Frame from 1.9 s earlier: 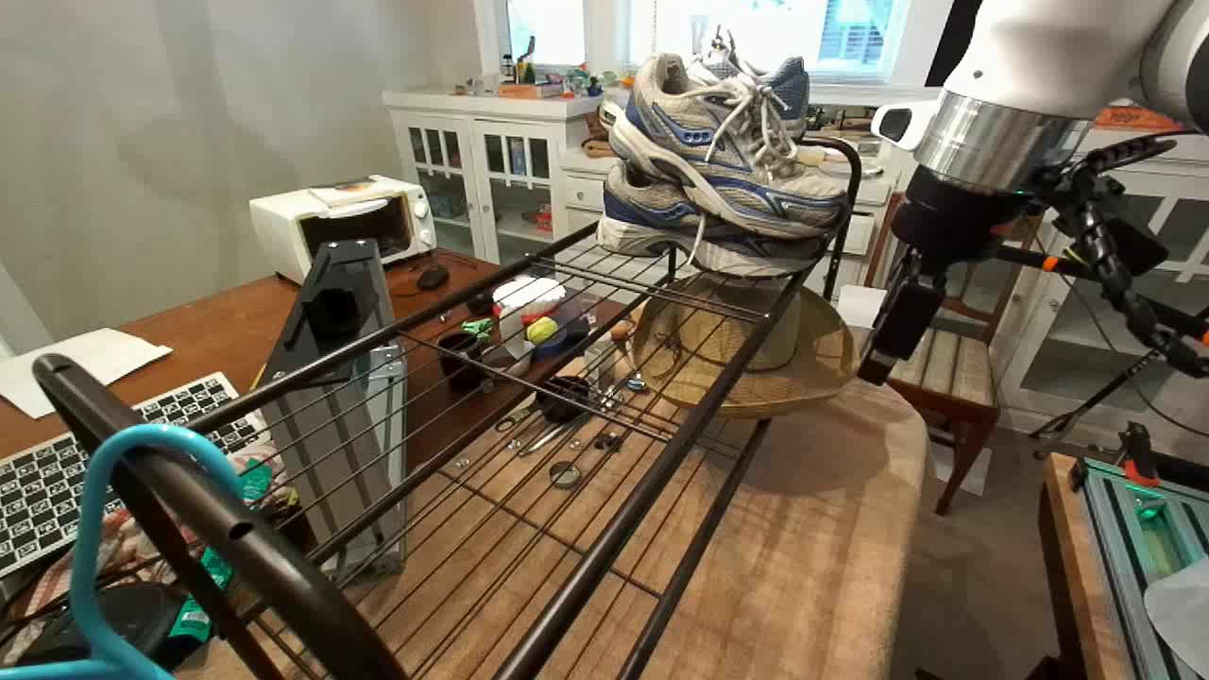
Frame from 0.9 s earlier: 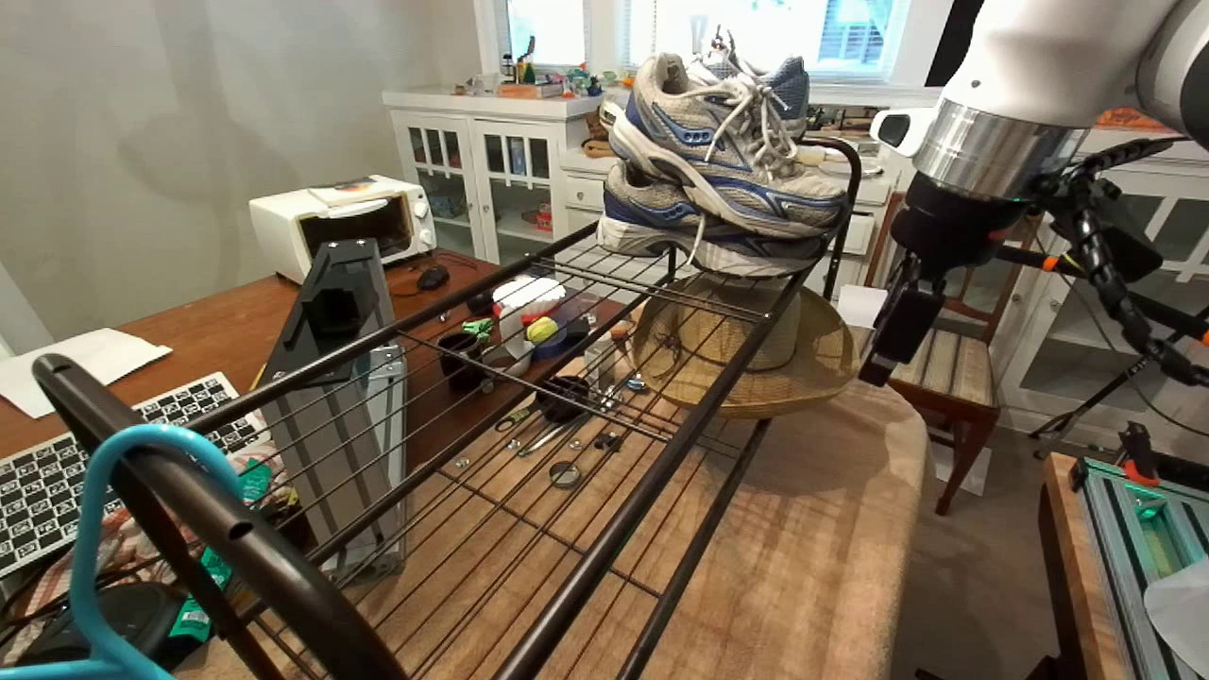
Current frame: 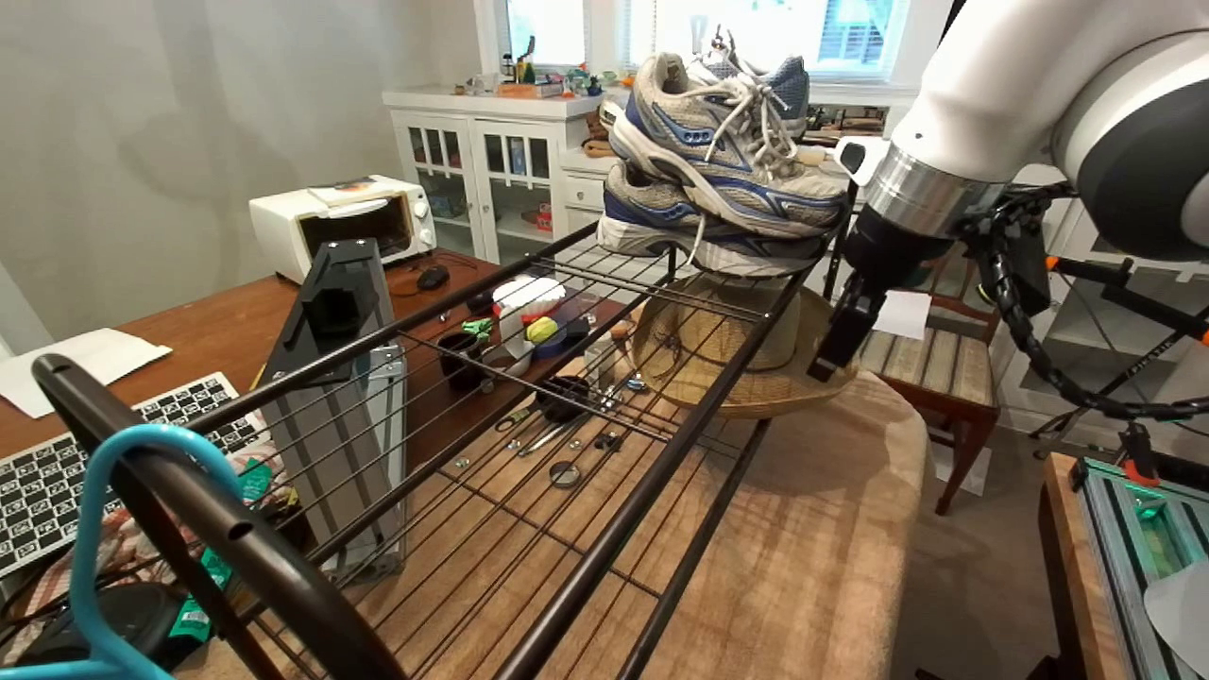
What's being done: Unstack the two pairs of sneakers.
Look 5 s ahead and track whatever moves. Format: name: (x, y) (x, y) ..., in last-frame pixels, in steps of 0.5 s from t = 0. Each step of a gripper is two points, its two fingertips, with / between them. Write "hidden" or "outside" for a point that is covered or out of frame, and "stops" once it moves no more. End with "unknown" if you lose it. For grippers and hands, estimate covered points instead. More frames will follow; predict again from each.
gripper: (835, 329)/(816, 376) (858, 338)/(835, 385) (857, 338)/(834, 384) (849, 337)/(826, 383) (858, 330)/(837, 378) (880, 310)/(858, 360) (892, 289)/(868, 340) (899, 270)/(874, 323) (894, 243)/(863, 294) (881, 206)/(843, 252) (859, 153)/(815, 194)

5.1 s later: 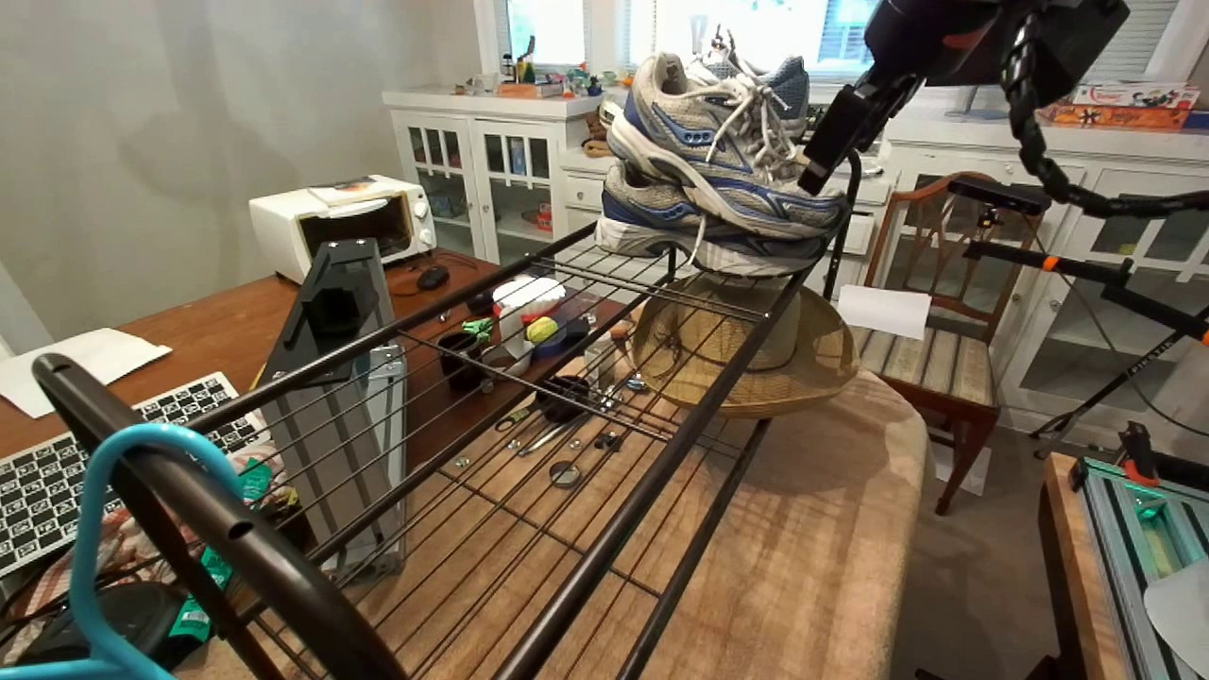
gray sneaker with blue stripes: (718, 155) (718, 155) (718, 155) (715, 156) (706, 159) (693, 162) (702, 175) (728, 205) (715, 232) (691, 262) (686, 266)
gripper: (853, 147)/(808, 188) (793, 132)/(749, 175) (773, 126)/(726, 169) (757, 143)/(712, 184) (739, 155)/(716, 175) (728, 145)/(728, 145) (727, 141)/(727, 141) (717, 155)/(717, 155) (710, 178)/(710, 178) (707, 205)/(694, 215) (717, 175)/(672, 204)

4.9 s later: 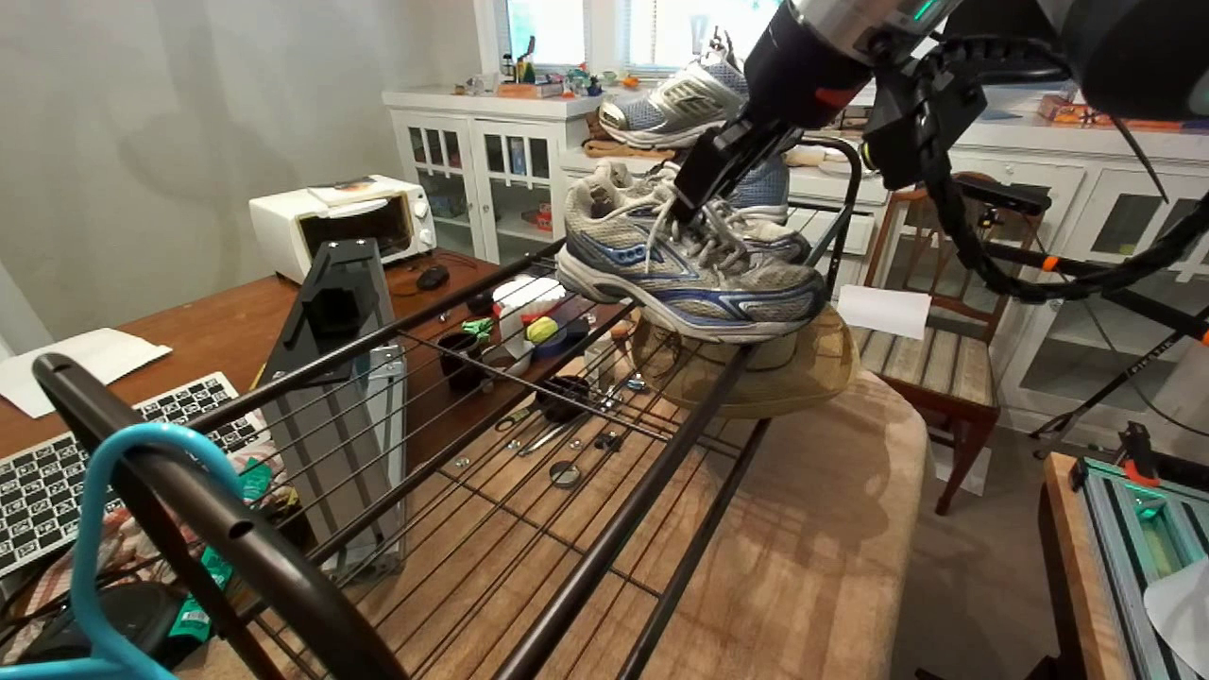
gripper: (715, 189)/(678, 214) (725, 141)/(669, 170) (748, 89)/(688, 109) (781, 45)/(718, 60) (813, 34)/(745, 51) (815, 32)/(746, 50) (829, 25)/(762, 42) (810, 35)/(751, 50) (813, 51)/(757, 68) (818, 60)/(760, 74) (806, 78)/(742, 85)

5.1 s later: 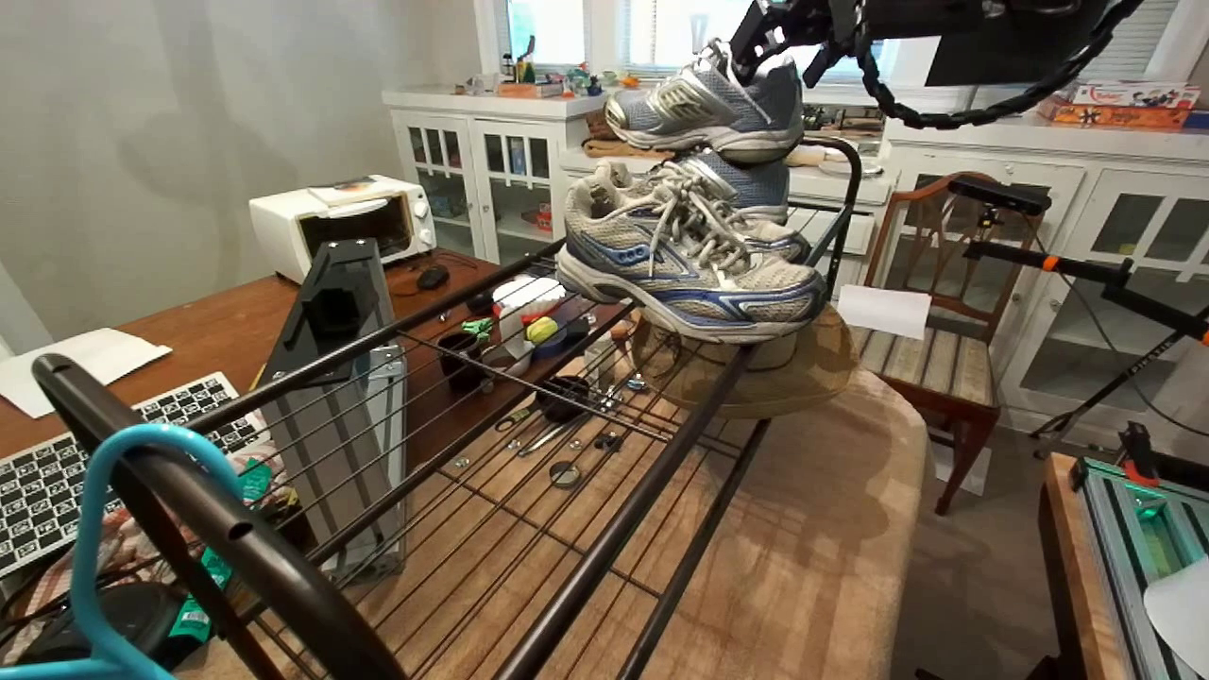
light blue and silver sneaker: (710, 108) (708, 108) (711, 89) (714, 70) (714, 62) (725, 70) (727, 93) (718, 116) (712, 132) (709, 139) (711, 144)
gripper: (803, 81)/(740, 88) (785, 99)/(740, 103) (773, 95)/(758, 95) (771, 83)/(763, 83) (774, 66)/(767, 68) (786, 65)/(780, 67) (783, 87)/(777, 90) (772, 109)/(767, 112) (766, 131)/(761, 134) (760, 142)/(756, 145) (762, 142)/(757, 145)

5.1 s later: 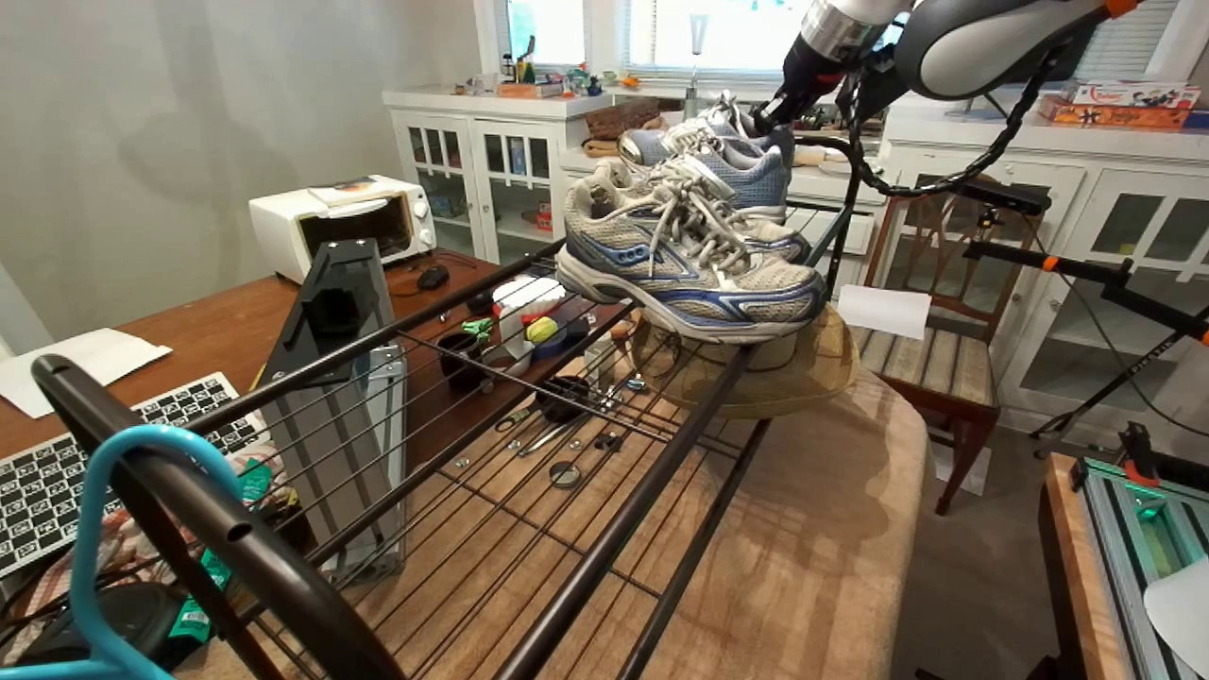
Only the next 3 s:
light blue and silver sneaker: (712, 145) (728, 161) stops
gripper: (764, 143)/(760, 146) (770, 146)/(759, 154) (789, 112)/(754, 132) (821, 86)/(775, 110) (837, 75)/(788, 95) stops

